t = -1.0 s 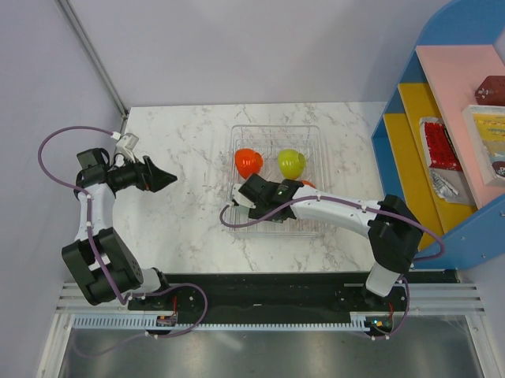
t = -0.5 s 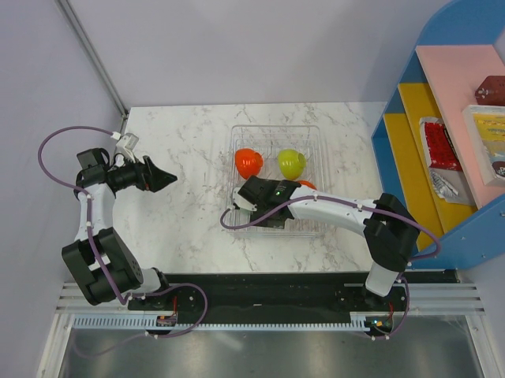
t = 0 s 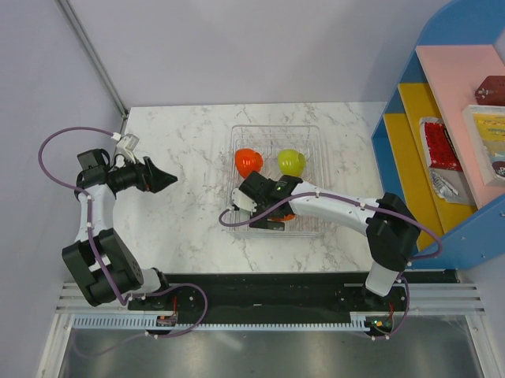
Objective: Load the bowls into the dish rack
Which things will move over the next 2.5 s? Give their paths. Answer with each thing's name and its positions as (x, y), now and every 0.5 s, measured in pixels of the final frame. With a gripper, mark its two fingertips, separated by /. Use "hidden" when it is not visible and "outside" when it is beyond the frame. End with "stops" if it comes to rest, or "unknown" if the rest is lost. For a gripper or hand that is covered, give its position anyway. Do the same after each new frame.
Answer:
orange bowl: (280, 208) (281, 209) (278, 222) stops
robot's left gripper: (163, 173)/(176, 178) (162, 173)/(176, 178) (162, 172)/(176, 178) (162, 171)/(176, 177) (176, 165)/(190, 178) (178, 166)/(192, 182)
robot's right gripper: (278, 221)/(281, 194) (276, 223)/(279, 196) (276, 221)/(279, 194) (272, 194)/(283, 168) (319, 147)/(346, 127) (342, 174)/(371, 155)

